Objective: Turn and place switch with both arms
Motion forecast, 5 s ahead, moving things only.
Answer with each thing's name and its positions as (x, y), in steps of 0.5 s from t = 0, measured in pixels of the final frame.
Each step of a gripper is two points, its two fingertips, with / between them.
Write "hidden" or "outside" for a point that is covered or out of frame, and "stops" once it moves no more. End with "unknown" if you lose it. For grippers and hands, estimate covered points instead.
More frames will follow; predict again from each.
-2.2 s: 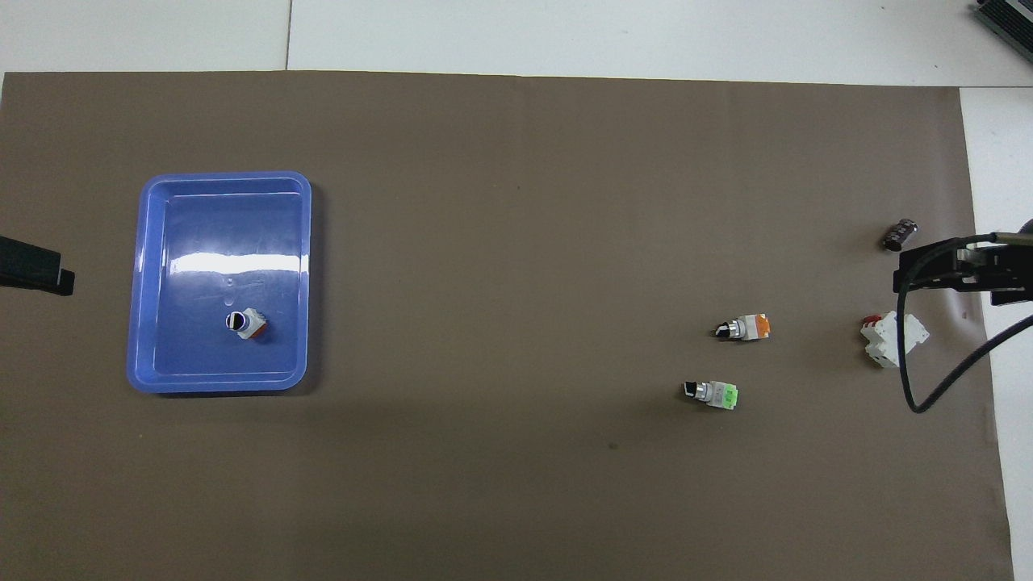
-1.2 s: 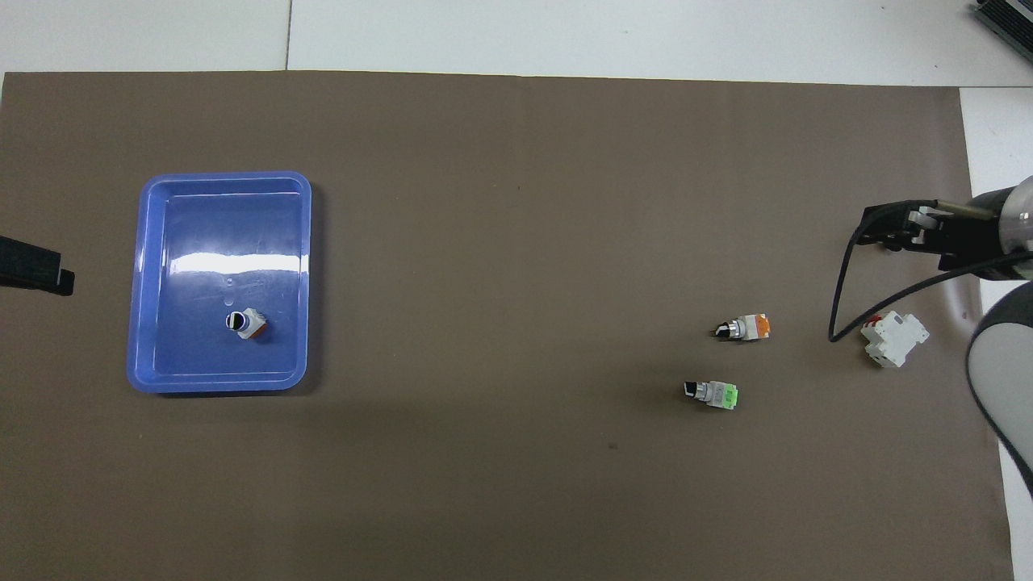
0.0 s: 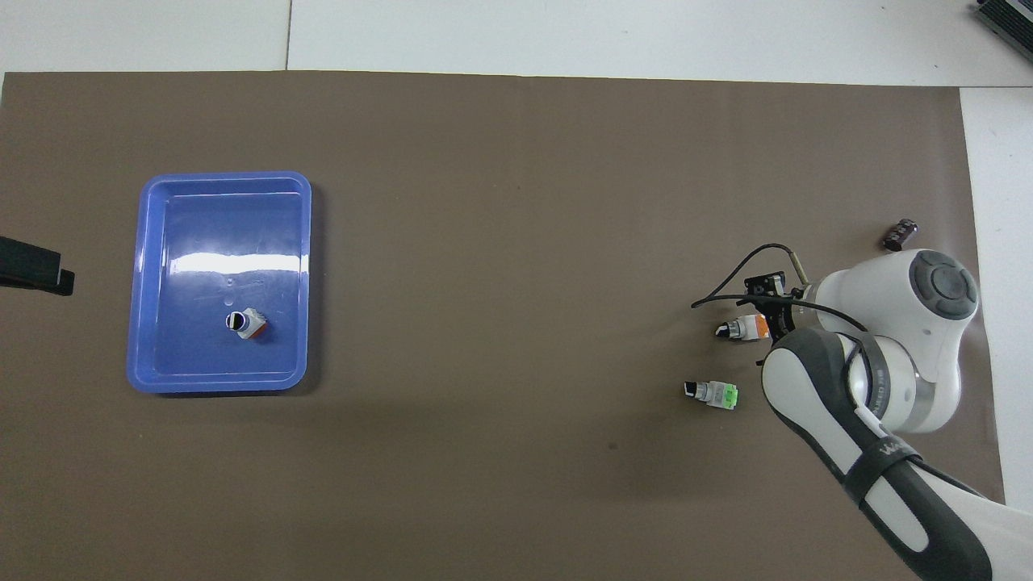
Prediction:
white and orange rotary switch: (744, 328) (744, 328) (744, 328) (744, 328) (731, 325) (667, 308) (548, 280) (440, 295) (413, 301) (420, 295) (420, 295)
robot's left gripper: (62, 284)/outside (62, 284)/outside (65, 284)/outside (72, 296)/outside (73, 299)/outside (95, 288)/(15, 287) (180, 266)/(110, 284) (324, 252)/(264, 266) (338, 289)/(304, 276) (356, 305)/(337, 288) (386, 313)/(363, 291)
robot's right gripper: (761, 365)/(742, 310) (768, 364)/(751, 310) (747, 364)/(731, 311) (754, 362)/(738, 313) (741, 351)/(730, 327) (658, 327)/(650, 299) (517, 307)/(516, 272) (395, 330)/(397, 291) (404, 320)/(407, 282) stops

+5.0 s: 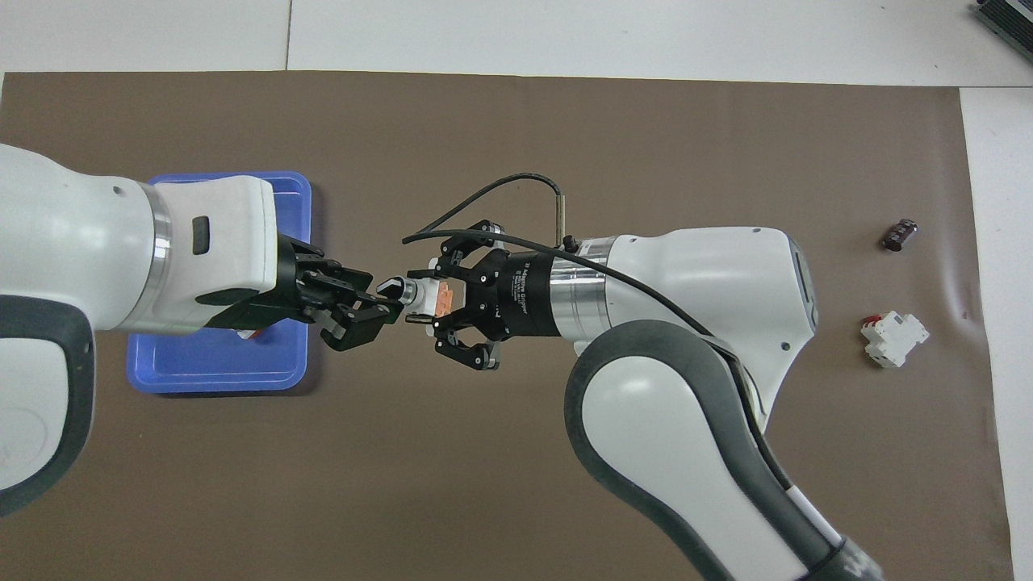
robot's left gripper: (385, 313)/(363, 292) (392, 308)/(363, 281) (404, 304)/(378, 280) (398, 299)/(375, 278) (392, 293)/(376, 279) (387, 289)/(381, 283) (386, 291)/(380, 286) (390, 295)/(382, 293) (401, 298)/(393, 302) stops

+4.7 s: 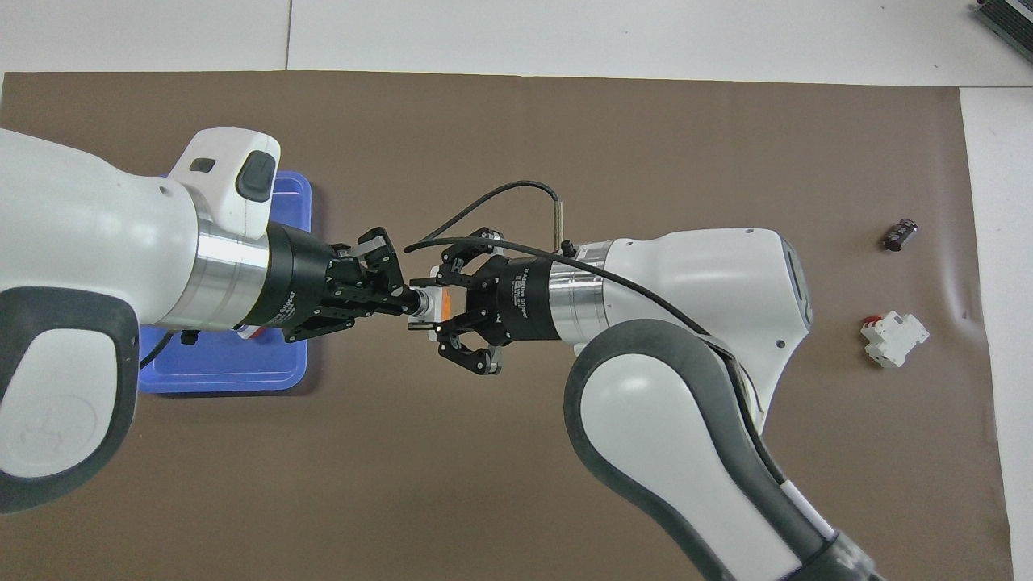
white and orange rotary switch: (421, 302) (421, 303) (421, 306) (420, 319) (353, 301) (262, 295) (228, 293) stops
robot's left gripper: (401, 297)/(394, 303) (400, 298)/(393, 304) (399, 301)/(392, 308) (413, 326)/(406, 332) (368, 299)/(361, 305) (236, 300)/(229, 303) (212, 297)/(204, 298) (179, 289)/(172, 287) (215, 299)/(209, 297) (227, 295)/(190, 281) (196, 293)/(135, 269)
robot's right gripper: (407, 327)/(409, 290) (407, 328)/(409, 290) (407, 332)/(408, 288) (416, 348)/(417, 262) (472, 366)/(454, 285) (602, 327)/(553, 267) (804, 307)/(732, 273) (950, 275)/(863, 253) (952, 283)/(861, 265) (958, 288)/(865, 273) (959, 289)/(866, 273)

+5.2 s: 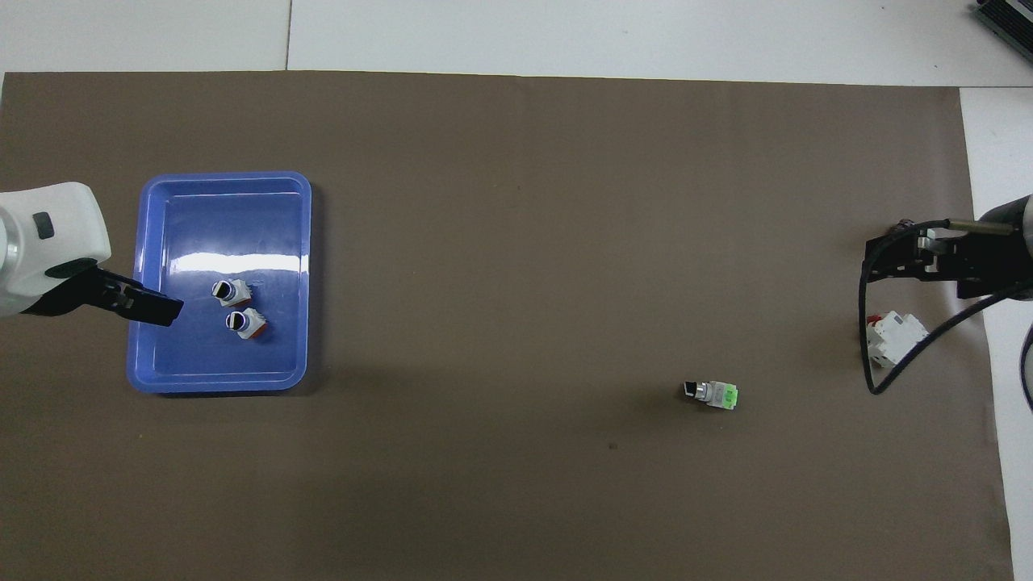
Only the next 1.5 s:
robot's left gripper: (180, 308)/(114, 280) (110, 284)/(27, 258) (102, 255)/(19, 233) (69, 268)/outside

